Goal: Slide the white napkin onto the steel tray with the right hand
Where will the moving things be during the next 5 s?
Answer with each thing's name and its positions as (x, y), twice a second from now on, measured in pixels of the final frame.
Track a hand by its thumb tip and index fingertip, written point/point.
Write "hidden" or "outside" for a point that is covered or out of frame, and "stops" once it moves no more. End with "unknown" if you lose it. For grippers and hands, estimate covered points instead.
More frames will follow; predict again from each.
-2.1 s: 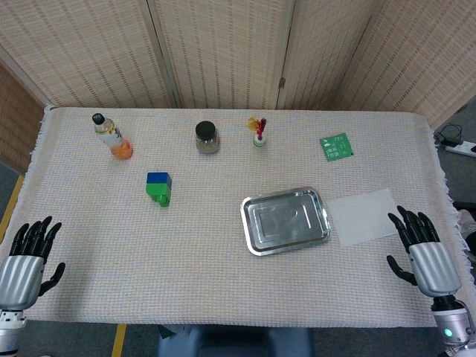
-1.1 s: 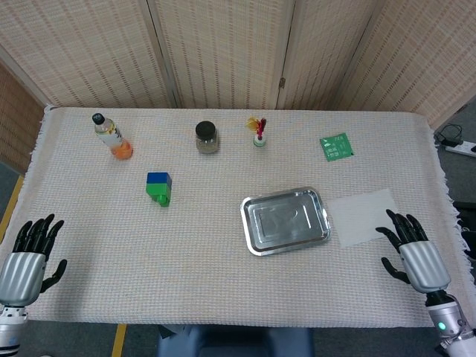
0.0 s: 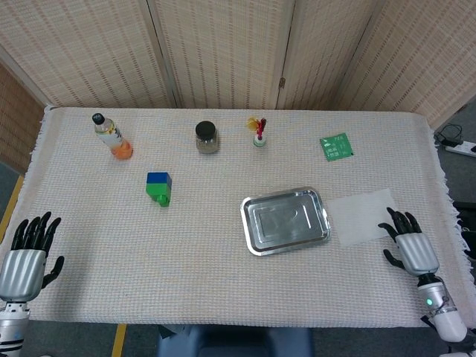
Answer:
white napkin: (364, 217) (364, 217) (364, 217) (364, 217) (363, 216) (361, 214) (362, 206) (341, 202) (297, 211) (282, 215) (283, 220)
right robot hand: (385, 250)/(378, 225) (380, 244)/(374, 222) (375, 240)/(369, 221) (371, 239)/(367, 225) (368, 239)/(369, 234) (367, 236)/(368, 231) (371, 223)/(373, 219) (350, 214)/(353, 210) (312, 230)/(312, 225) (294, 234)/(294, 230) (292, 240)/(293, 235)

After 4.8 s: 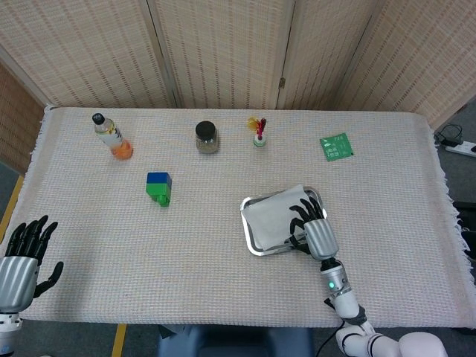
white napkin: (281, 218) (286, 224) stops
right robot hand: (291, 238)/(292, 233) (295, 243)/(295, 239) (294, 244)/(295, 235) (289, 242)/(285, 210) (289, 243)/(281, 206) (290, 248)/(280, 213) (292, 247)/(279, 212) (293, 245)/(278, 211) (288, 251)/(272, 216) (303, 272)/(283, 238) (307, 283)/(284, 250)

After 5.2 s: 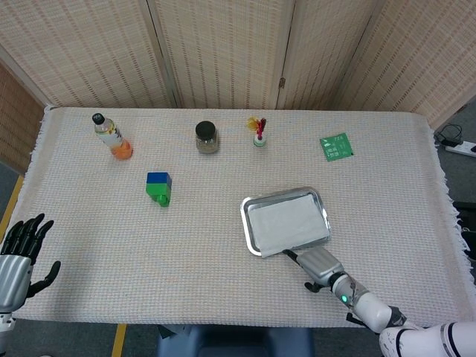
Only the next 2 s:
right robot hand: (306, 284)/(283, 251) (296, 281)/(274, 248) (292, 278)/(271, 245) (300, 269)/(281, 234) (335, 256)/(327, 217)

